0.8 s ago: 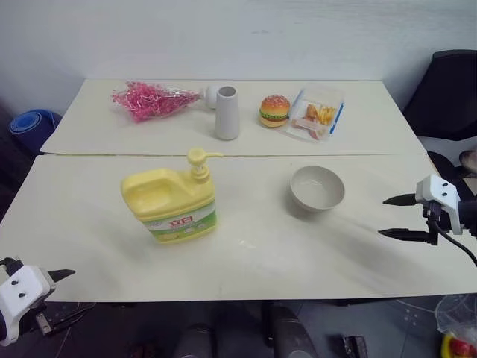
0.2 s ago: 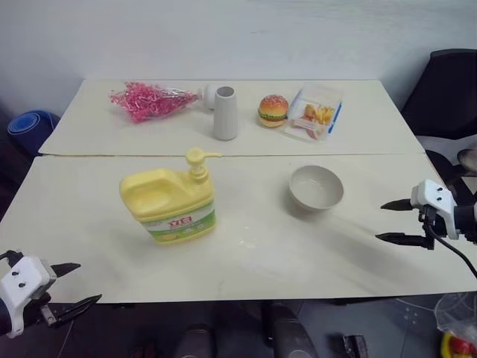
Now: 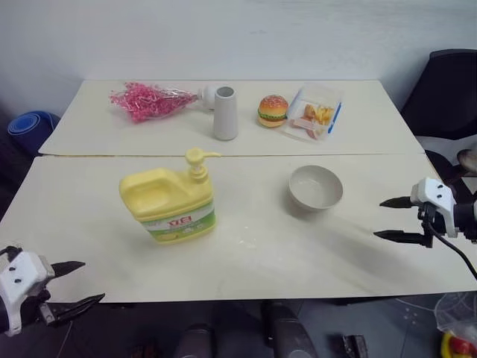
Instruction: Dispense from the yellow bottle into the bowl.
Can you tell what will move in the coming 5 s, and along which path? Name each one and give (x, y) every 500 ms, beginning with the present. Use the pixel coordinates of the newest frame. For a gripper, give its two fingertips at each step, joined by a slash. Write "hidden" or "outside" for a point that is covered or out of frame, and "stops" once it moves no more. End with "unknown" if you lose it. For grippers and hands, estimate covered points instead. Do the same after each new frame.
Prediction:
grey bowl: (316, 188) (316, 188) (313, 185) (308, 184) (288, 167) (250, 150) (234, 153) (233, 159) (232, 161) (229, 163) (226, 165)
yellow pump bottle: (171, 201) (171, 201) (167, 203) (162, 204) (159, 205) (159, 205) (159, 205) (161, 204) stops
left gripper: (86, 263)/(105, 294) (133, 205)/(136, 260) (159, 206)/(155, 260) (173, 201)/(166, 255) (153, 145)/(155, 193) (158, 125)/(162, 143) (178, 147)/(178, 150) (187, 150)/(186, 154) (188, 152)/(187, 156) (185, 156)/(184, 159) (183, 185)/(182, 188)
right gripper: (379, 204)/(373, 233) (321, 186)/(323, 219) (311, 195)/(311, 219) (303, 200)/(301, 215) (287, 185)/(283, 194) (255, 171)/(253, 182) (243, 175)/(242, 187) (245, 181)/(245, 193) (246, 184)/(246, 196) (244, 186)/(244, 198) (242, 189)/(243, 201)

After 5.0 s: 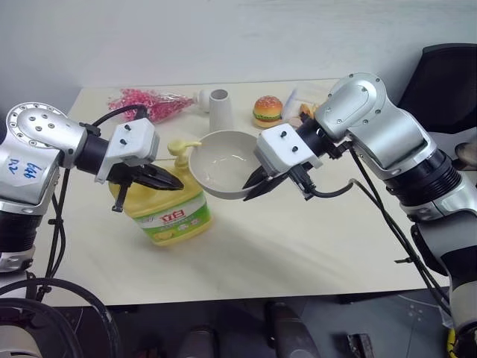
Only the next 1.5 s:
grey bowl: (226, 165) (233, 170) (270, 185) (293, 194)
left gripper: (183, 185)/(182, 188) (196, 163)/(195, 166) (147, 180)/(152, 212) (115, 186)/(126, 236)
right gripper: (242, 189)/(243, 201) (247, 193)/(248, 204) (270, 203)/(271, 214) (285, 201)/(285, 219)

